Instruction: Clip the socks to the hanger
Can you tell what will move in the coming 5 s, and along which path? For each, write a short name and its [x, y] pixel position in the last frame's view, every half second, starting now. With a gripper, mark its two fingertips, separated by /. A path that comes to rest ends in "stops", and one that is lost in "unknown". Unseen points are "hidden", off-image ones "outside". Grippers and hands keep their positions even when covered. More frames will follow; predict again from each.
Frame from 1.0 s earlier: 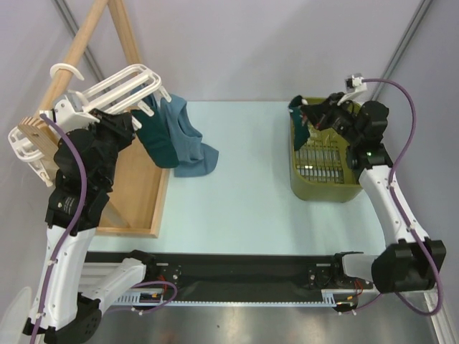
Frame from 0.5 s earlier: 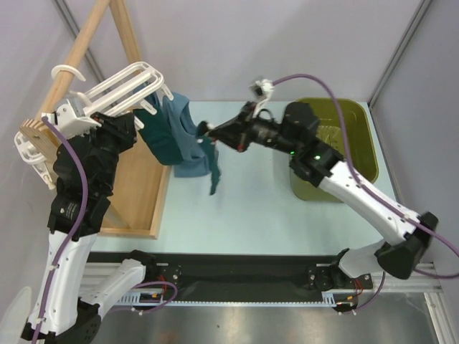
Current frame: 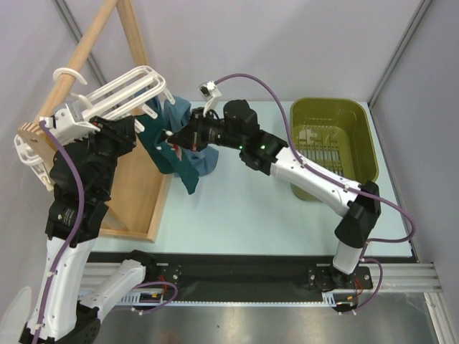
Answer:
dark green Santa sock: [178, 161] [161, 163] [163, 158] [164, 156] [164, 156] [161, 156] [155, 156] [149, 156] [140, 154] [160, 160] [141, 160]
white clip hanger: [90, 118] [90, 118] [89, 118] [89, 118] [89, 118] [88, 118] [85, 119] [80, 120] [74, 124] [86, 125] [68, 122]
plain dark green sock: [156, 140] [158, 136] [158, 137] [159, 138] [159, 138] [159, 138] [160, 142] [159, 148] [148, 157] [163, 148] [153, 162]
blue socks: [186, 140] [186, 141] [186, 141] [186, 141] [186, 141] [186, 141] [185, 144] [184, 147] [184, 149] [192, 152] [186, 154]
robot's left gripper: [125, 119]/[129, 117] [125, 120]/[129, 118] [126, 120]/[129, 118] [125, 120]/[129, 118] [125, 120]/[129, 118] [125, 120]/[129, 118] [124, 121]/[128, 119] [117, 126]/[135, 117] [112, 130]/[135, 119] [120, 133]/[139, 125] [133, 158]/[152, 145]
robot's right gripper: [169, 140]/[169, 140] [156, 141]/[156, 141] [153, 135]/[154, 135] [149, 134]/[150, 133] [148, 134]/[148, 134] [145, 132]/[146, 131] [143, 128]/[143, 128] [138, 131]/[139, 131] [132, 133]/[140, 131] [152, 139]/[167, 134] [167, 135]/[181, 129]

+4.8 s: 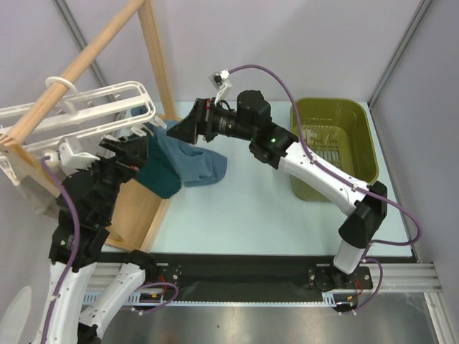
dark green Santa sock: [146, 162] [131, 156] [157, 175] [156, 176] [158, 176] [164, 179] [161, 173] [154, 169] [151, 169] [136, 181] [113, 167]
white clip hanger: [68, 121] [67, 123] [82, 130] [80, 131] [78, 132] [70, 140] [71, 138] [71, 135] [71, 134] [66, 133] [60, 132]
wooden hanging stand: [104, 135] [104, 135] [107, 137] [107, 137] [106, 137] [98, 140] [98, 140] [98, 140] [98, 139] [96, 139] [92, 140]
plain dark green sock: [158, 166] [143, 155] [154, 153] [165, 162] [154, 159] [156, 162] [151, 158] [159, 150] [157, 150] [145, 153] [141, 158]
blue socks: [186, 154] [186, 153] [184, 153] [183, 153] [180, 154] [173, 150] [173, 149] [174, 147] [174, 147] [172, 148] [171, 149]
grey socks: [40, 196] [36, 205] [54, 200] [54, 205] [54, 207] [51, 217] [54, 218] [61, 214] [64, 216] [55, 216] [42, 215]
robot's left gripper: [127, 152]/[144, 137] [135, 161]/[156, 153] [162, 175]/[175, 178] [172, 188]/[182, 192] [178, 193]/[187, 201] [182, 194]/[188, 209] [181, 182]/[192, 190] [177, 182]/[193, 189] [170, 184]/[186, 188] [188, 194]/[202, 187] [207, 210]/[223, 205]
robot's right gripper: [168, 132]/[182, 128] [165, 141]/[178, 135] [194, 161]/[213, 160] [197, 177]/[210, 177] [177, 166]/[187, 169] [162, 155]/[172, 157] [176, 155]/[191, 159] [192, 158]/[209, 160] [199, 168]/[216, 170] [207, 175]/[224, 177] [218, 167]/[236, 166]

